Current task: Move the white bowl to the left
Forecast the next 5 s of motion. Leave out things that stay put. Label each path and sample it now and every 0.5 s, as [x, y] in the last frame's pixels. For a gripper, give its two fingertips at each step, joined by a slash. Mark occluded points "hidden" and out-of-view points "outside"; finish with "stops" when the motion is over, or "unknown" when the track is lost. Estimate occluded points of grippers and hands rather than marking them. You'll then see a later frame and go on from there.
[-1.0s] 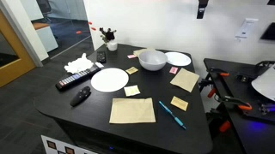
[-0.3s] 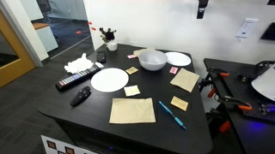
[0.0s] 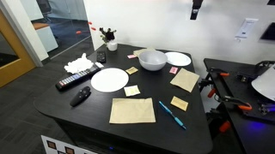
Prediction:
gripper: [193, 15]/[193, 19] [179, 26]/[179, 32] [169, 36]/[170, 46] [167, 46]/[166, 58] [161, 52]/[160, 64] [155, 57]/[153, 68] [156, 57]/[153, 69] [155, 57]/[153, 68] [155, 63]/[153, 71] [153, 67]/[153, 69] [153, 68]/[153, 68]

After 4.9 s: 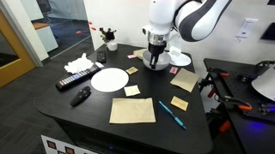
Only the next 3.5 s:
white bowl: [156, 60] [160, 62] [161, 66] [159, 71] [159, 74] [157, 78] stops
gripper: [153, 68]/[153, 68] [157, 71]/[157, 72] [160, 77]/[160, 78] [160, 84]/[160, 84] [161, 88]/[161, 88] [161, 88]/[162, 92] [161, 81]/[164, 96] [169, 65]/[175, 83]

